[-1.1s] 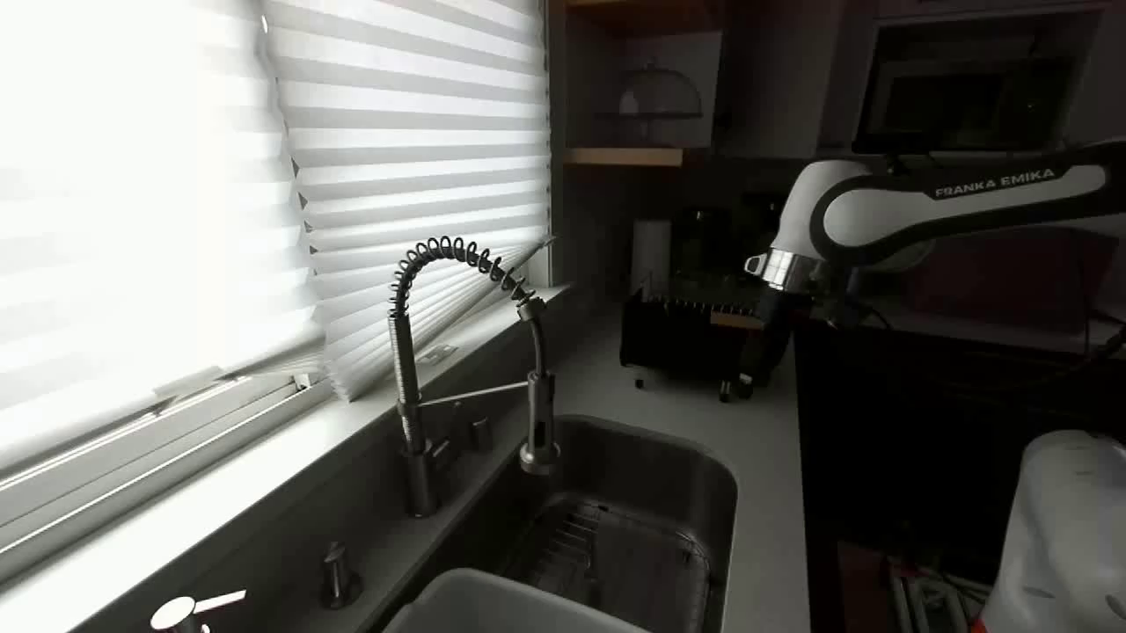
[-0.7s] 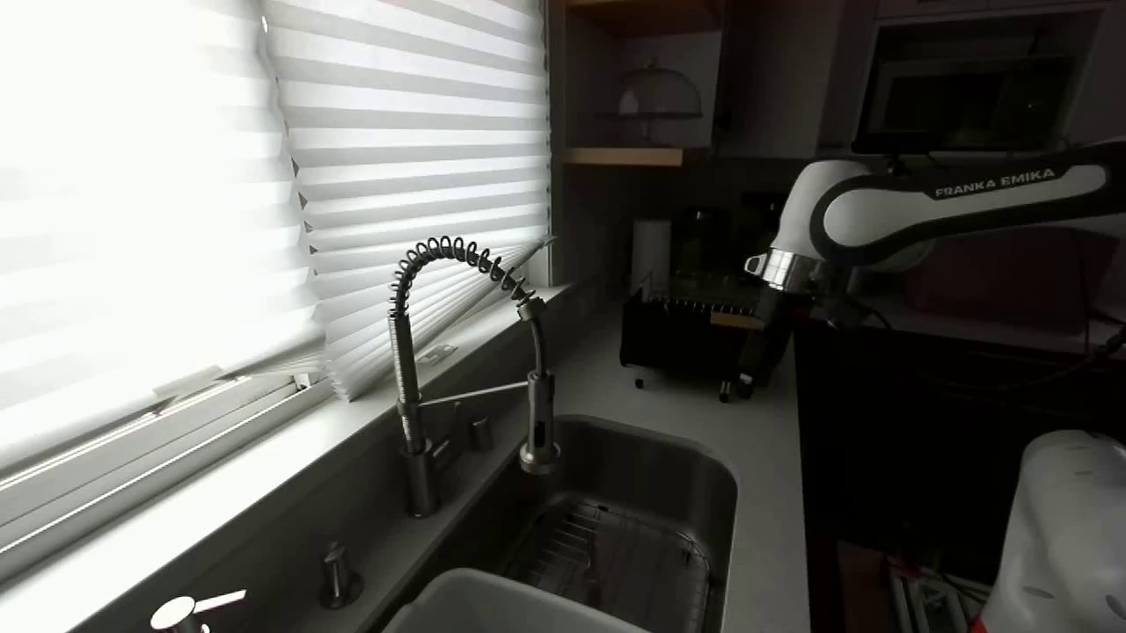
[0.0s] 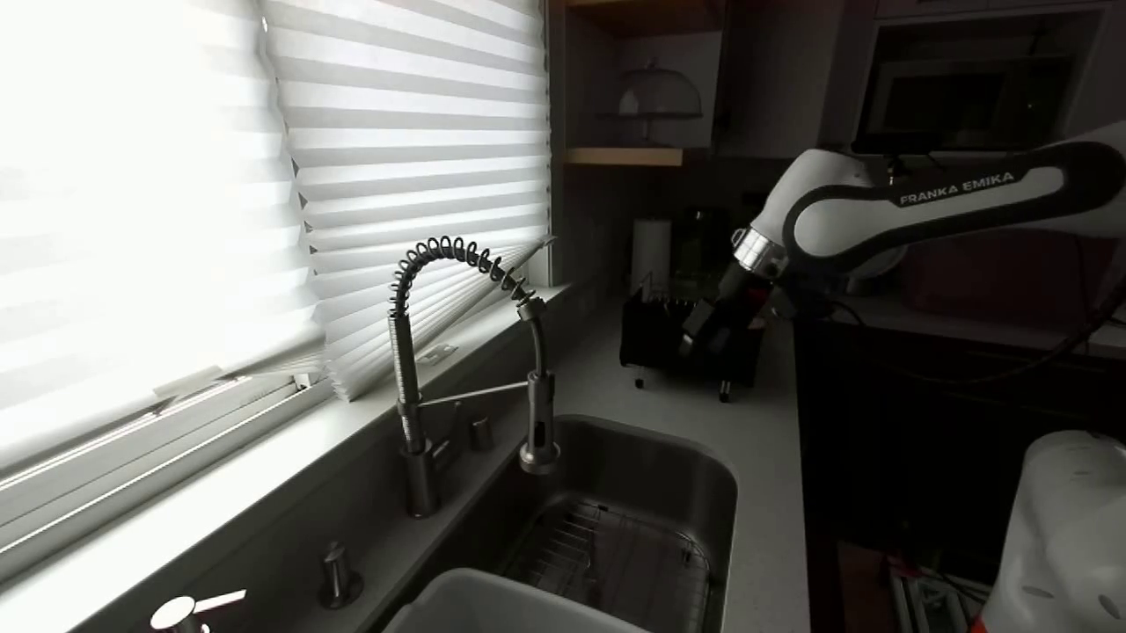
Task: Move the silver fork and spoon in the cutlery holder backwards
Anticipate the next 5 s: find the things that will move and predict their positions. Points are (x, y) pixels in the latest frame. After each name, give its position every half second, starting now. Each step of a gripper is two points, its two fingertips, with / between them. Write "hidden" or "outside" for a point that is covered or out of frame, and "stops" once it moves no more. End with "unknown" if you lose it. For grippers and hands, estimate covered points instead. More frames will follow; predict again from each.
gripper: (711, 351)/(683, 356) (680, 318)/(643, 316) (697, 302)/(657, 297) (692, 299)/(652, 295) (686, 299)/(647, 297) (677, 303)/(648, 303) (677, 305)/(647, 305) (680, 305)/(648, 305) (675, 311)/(647, 310) (669, 310)/(661, 310) (670, 301)/(666, 301)

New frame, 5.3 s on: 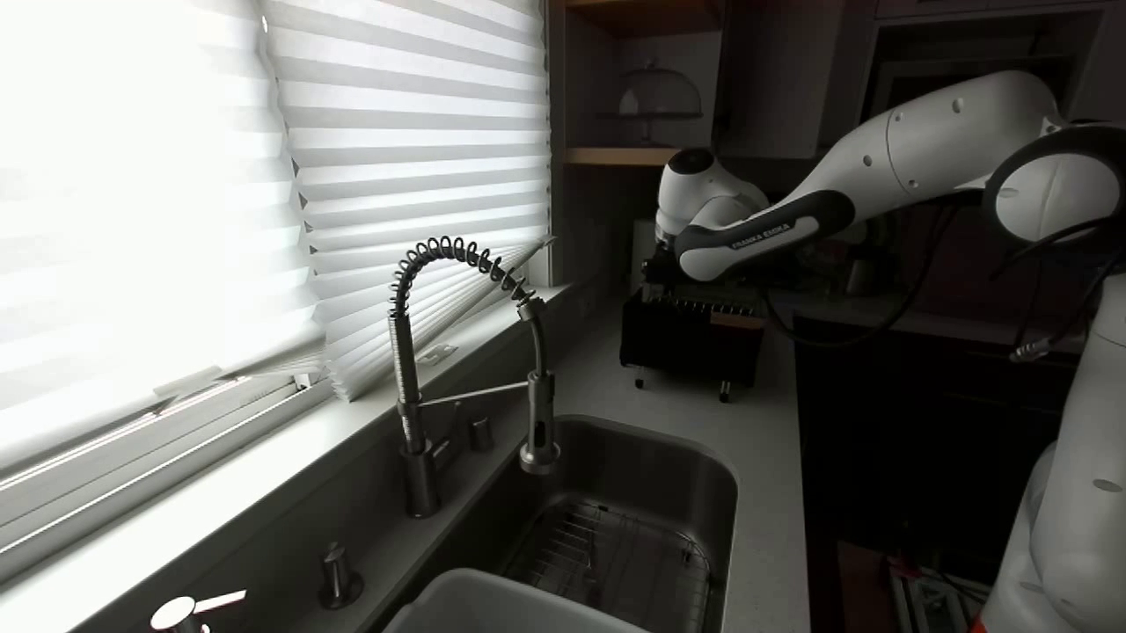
silver fork: (653, 290) (667, 268) (669, 255) (659, 252) (652, 260) (649, 273) (640, 287) (630, 303) stops
silver spoon: (651, 292) (667, 269) (669, 257) (659, 254) (651, 262) (647, 274) (640, 289) (631, 305) stops
gripper: (670, 292)/(666, 292) (676, 263)/(672, 262) (672, 233)/(668, 232) (659, 230)/(656, 229) (656, 236)/(653, 234) (658, 247)/(655, 244) (657, 255)/(654, 252) (663, 261)/(647, 249) (673, 259)/(639, 237) (682, 253)/(644, 240) (699, 250)/(659, 246)

